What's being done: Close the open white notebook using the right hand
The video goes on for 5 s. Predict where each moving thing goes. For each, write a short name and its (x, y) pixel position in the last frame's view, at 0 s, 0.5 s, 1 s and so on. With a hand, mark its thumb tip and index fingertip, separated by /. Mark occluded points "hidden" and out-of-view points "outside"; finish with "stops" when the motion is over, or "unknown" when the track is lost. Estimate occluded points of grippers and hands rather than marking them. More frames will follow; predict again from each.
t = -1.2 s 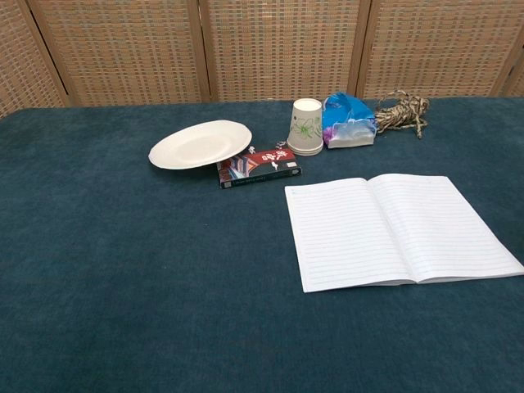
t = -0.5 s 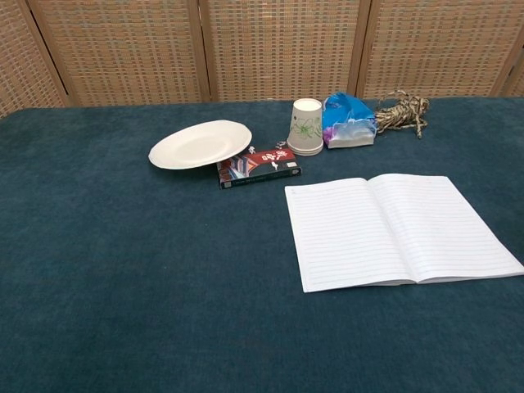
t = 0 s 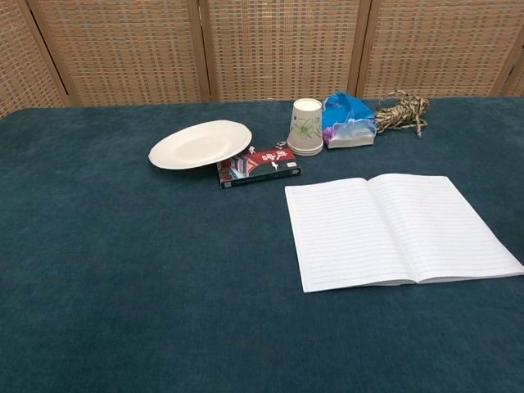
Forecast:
white notebook with yellow spine: (393, 230) (393, 230) (393, 230) (393, 230) (393, 230) (393, 230) (393, 230) (394, 226) (396, 211) (399, 205) (402, 198)
right robot hand: outside (522, 236)/(473, 138) (445, 250)/(395, 152) (395, 271)/(348, 176) (378, 285)/(330, 192) (369, 290)/(323, 199) (368, 291)/(324, 201) (367, 285)/(325, 195) (370, 253)/(336, 187) (374, 233)/(343, 186) (384, 217)/(356, 190)

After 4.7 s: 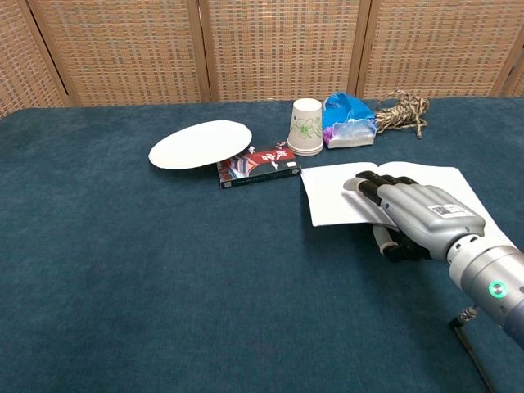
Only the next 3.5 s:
white notebook with yellow spine: (400, 203) (403, 195) (405, 192) (410, 189) (422, 180) (442, 163) (459, 178) (463, 192)
right robot hand: (375, 227)/(345, 187) (391, 210)/(364, 192) (394, 208)/(372, 195) (395, 216)/(379, 177) (413, 192)/(403, 151) (453, 172)/(452, 126) (493, 180)/(491, 128) (509, 169)/(508, 117)

